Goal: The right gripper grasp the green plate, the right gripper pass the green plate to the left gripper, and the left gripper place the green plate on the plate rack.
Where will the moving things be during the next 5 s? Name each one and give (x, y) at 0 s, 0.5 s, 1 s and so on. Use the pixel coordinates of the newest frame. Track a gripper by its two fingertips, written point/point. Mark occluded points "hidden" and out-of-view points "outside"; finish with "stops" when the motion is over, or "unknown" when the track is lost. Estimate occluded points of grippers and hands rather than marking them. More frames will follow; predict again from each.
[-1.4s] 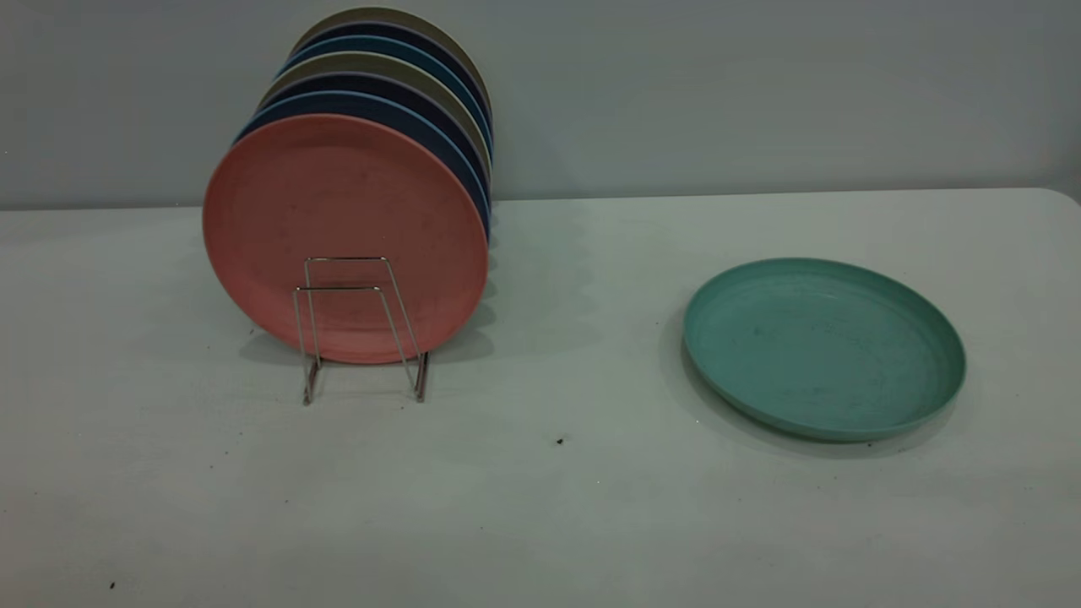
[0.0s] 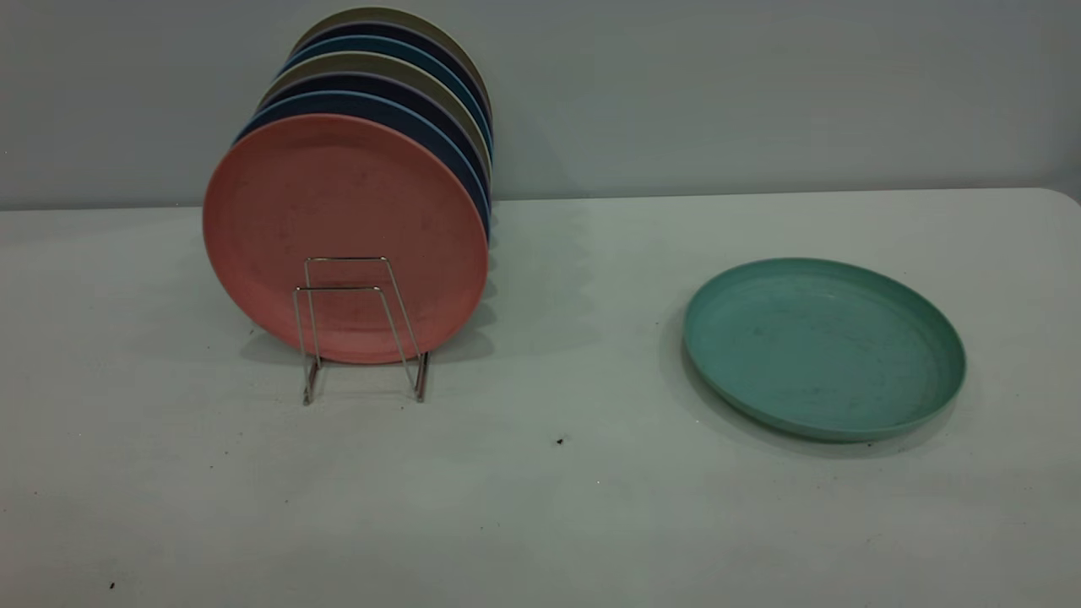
green plate: (824, 350) (824, 350) (824, 350) (820, 349) (810, 348) (800, 347) (790, 357) (790, 345) (584, 351) (452, 336) (417, 328)
robot's left gripper: outside outside outside outside outside outside outside (175, 230)/(231, 202) (323, 303)/(375, 275) (354, 335)/(381, 320) (348, 275)/(358, 275)
robot's right gripper: outside outside outside (1009, 204)/(1074, 216) (981, 313)/(1026, 337) (939, 355)/(976, 376) (896, 374)/(899, 375) (896, 293)/(897, 293) (705, 295)/(706, 295) (596, 279)/(599, 281) (670, 235)/(720, 256)

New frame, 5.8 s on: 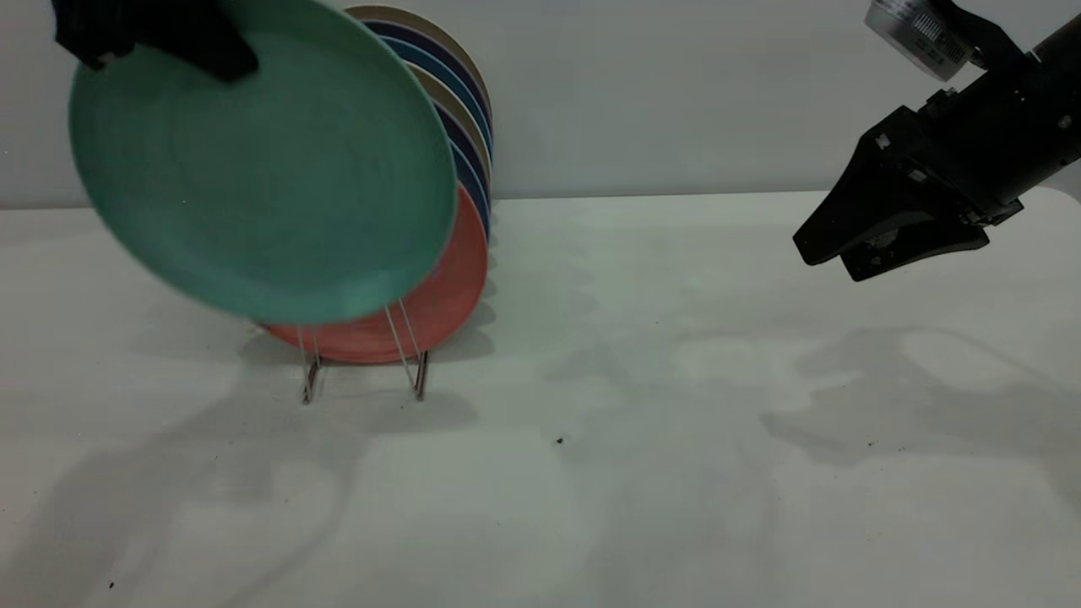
green plate: (263, 150) (299, 76) (301, 117) (302, 218) (328, 267) stops
robot's left gripper: (249, 58)/(249, 70) outside (290, 21)/(290, 35) (302, 133)/(301, 145) (312, 154)/(305, 190) (286, 57)/(277, 117) (181, 68)/(217, 88) outside outside outside outside
robot's right gripper: (802, 254)/(843, 269) (803, 254)/(844, 269) (805, 257)/(845, 273) (805, 257)/(845, 273) (806, 257)/(847, 272) (807, 258)/(849, 273) (817, 230)/(864, 234) outside outside outside outside

